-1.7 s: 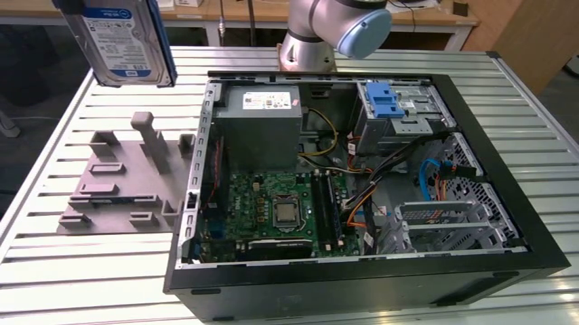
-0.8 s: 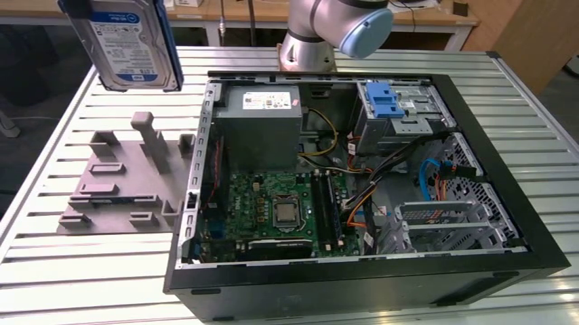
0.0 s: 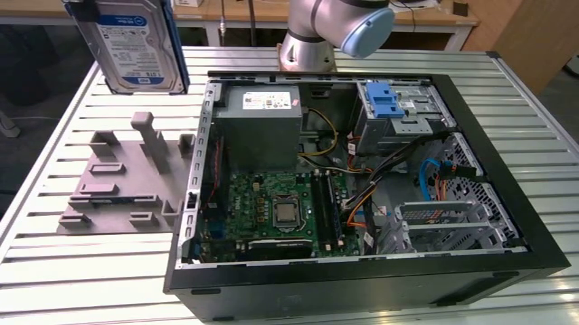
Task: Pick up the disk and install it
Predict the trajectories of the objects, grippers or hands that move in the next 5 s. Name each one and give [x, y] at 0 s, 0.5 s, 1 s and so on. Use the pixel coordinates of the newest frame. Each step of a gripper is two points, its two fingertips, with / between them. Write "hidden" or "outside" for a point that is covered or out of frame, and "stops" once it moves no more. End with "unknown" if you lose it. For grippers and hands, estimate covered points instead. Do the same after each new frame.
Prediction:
hard disk in blue caddy: [133, 44] [137, 45] [141, 46] [145, 47] [149, 48] [153, 50] [158, 51] [163, 52] [169, 53] [174, 54] [180, 55]
gripper: [97, 9]/[89, 20] [102, 10]/[94, 22] [106, 12]/[98, 24] [110, 13]/[102, 25] [114, 14]/[106, 26] [118, 16]/[111, 28] [123, 17]/[116, 30] [128, 19]/[122, 31] [134, 20]/[128, 33] [141, 22]/[134, 34] [147, 23]/[141, 36]

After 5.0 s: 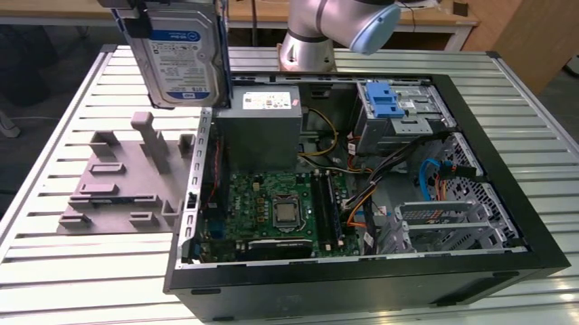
hard disk in blue caddy: [180, 55] [187, 56] [195, 58] [203, 59] [212, 60] [222, 60] [230, 62] [239, 63] [247, 64] [256, 65] [264, 65]
gripper: [147, 23]/[141, 36] [154, 25]/[149, 38] [162, 27]/[157, 40] [171, 28]/[166, 41] [179, 29]/[175, 42] [189, 30]/[185, 44] [199, 32]/[195, 45] [208, 33]/[205, 46] [216, 34]/[214, 48] [225, 36]/[223, 49] [234, 37]/[232, 51]

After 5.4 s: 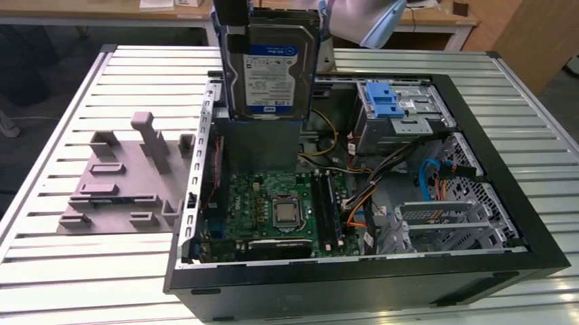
hard disk in blue caddy: [271, 66] [278, 67] [286, 68] [294, 69] [302, 70] [311, 71] [320, 73] [329, 74] [337, 77] [341, 81] [344, 83]
gripper: [240, 38]/[239, 52] [248, 39]/[247, 53] [255, 40]/[255, 54] [263, 41]/[263, 55] [272, 42]/[272, 57] [281, 44]/[282, 58] [290, 45]/[291, 59] [300, 46]/[302, 61] [307, 48]/[309, 63] [309, 53]/[311, 69] [314, 55]/[317, 71]

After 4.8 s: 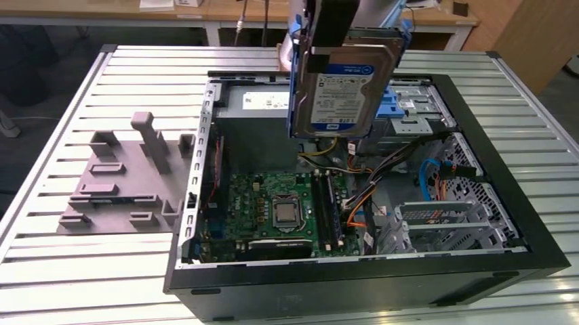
hard disk in blue caddy: [343, 83] [346, 84] [349, 84] [351, 84] [352, 85] [353, 87] [355, 93] [357, 99] [359, 105] [362, 110] [370, 115]
gripper: [312, 55]/[314, 70] [317, 55]/[319, 71] [319, 56]/[321, 71] [320, 56]/[322, 71] [321, 57]/[324, 72] [322, 58]/[325, 74] [322, 61]/[325, 76] [323, 64]/[326, 80] [325, 72]/[328, 89] [327, 83]/[331, 101] [330, 90]/[333, 109]

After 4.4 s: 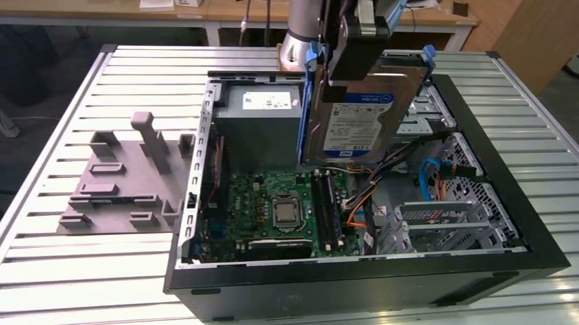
hard disk in blue caddy: [360, 109] [368, 114] [377, 120] [385, 125] [389, 135] [394, 143] [407, 146] [415, 153] [421, 157] [429, 159] [440, 160]
gripper: [327, 81]/[330, 99] [329, 89]/[332, 108] [339, 94]/[344, 113] [351, 97]/[356, 116] [354, 106]/[359, 127] [358, 116]/[363, 137] [372, 119]/[378, 140] [381, 123]/[387, 145] [384, 130]/[391, 152] [394, 133]/[402, 155] [409, 134]/[418, 156]

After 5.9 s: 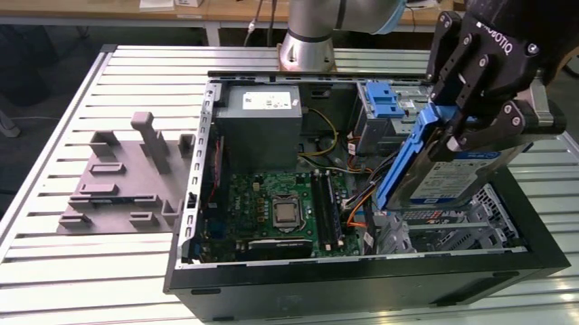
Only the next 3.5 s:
hard disk in blue caddy: [459, 161] [462, 162] [467, 163] [472, 164] [477, 165] [481, 166] [484, 167] [485, 168]
gripper: [427, 135]/[436, 157] [432, 136]/[442, 157] [435, 139]/[445, 160] [442, 140]/[452, 161] [446, 140]/[456, 162] [451, 140]/[461, 162] [454, 142]/[464, 163] [455, 144]/[466, 165]

